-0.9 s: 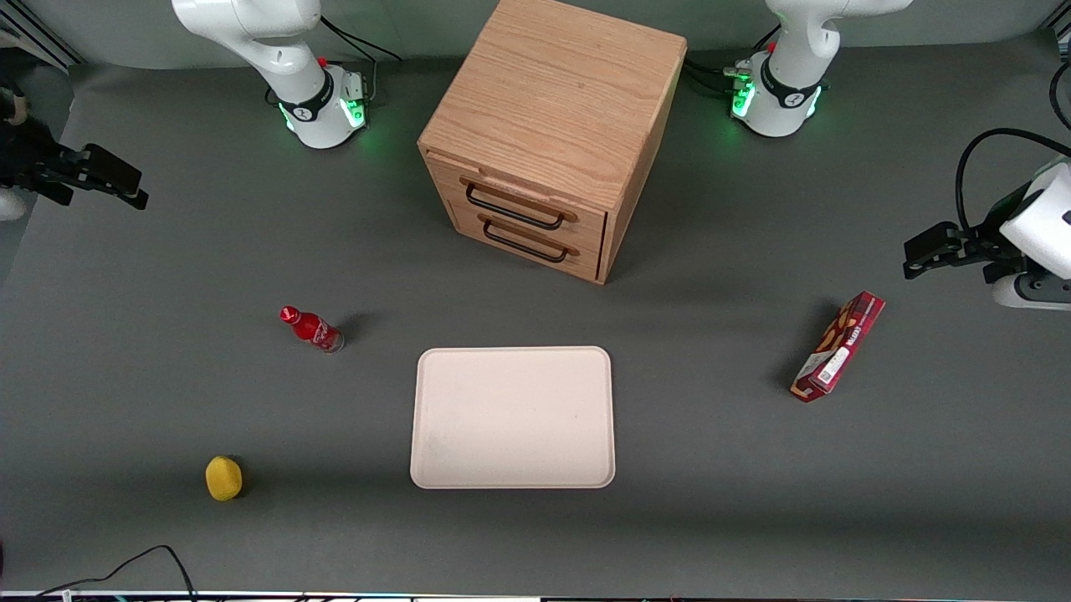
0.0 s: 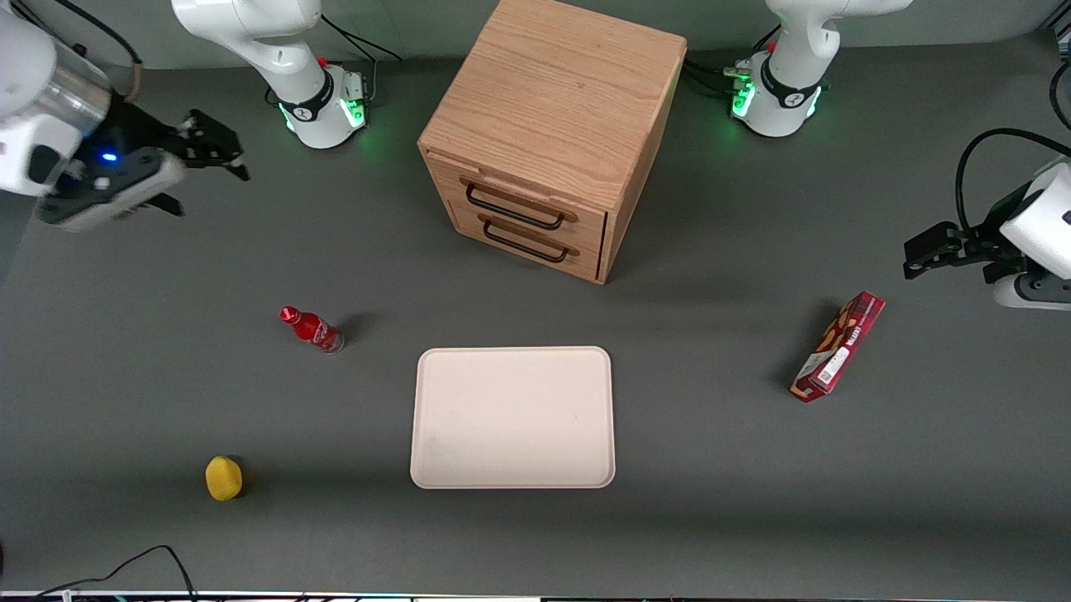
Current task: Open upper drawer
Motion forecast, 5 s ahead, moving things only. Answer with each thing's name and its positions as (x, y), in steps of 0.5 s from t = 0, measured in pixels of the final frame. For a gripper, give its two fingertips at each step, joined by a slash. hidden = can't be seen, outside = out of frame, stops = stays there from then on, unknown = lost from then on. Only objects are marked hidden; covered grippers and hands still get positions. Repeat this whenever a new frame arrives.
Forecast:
upper wooden drawer: (539, 154) (539, 154) (539, 154) (539, 154) (539, 154) (529, 176) (514, 207) (501, 233) (488, 259) (482, 271) (482, 271)
gripper: (186, 209)/(246, 177) (380, 228)/(411, 171) (463, 265)/(484, 213) (493, 255)/(512, 204) (499, 256)/(518, 208) (483, 282)/(505, 235) (456, 331)/(482, 285) (430, 371)/(459, 327) (403, 395)/(432, 350) (383, 382)/(413, 331) (285, 277)/(344, 226)

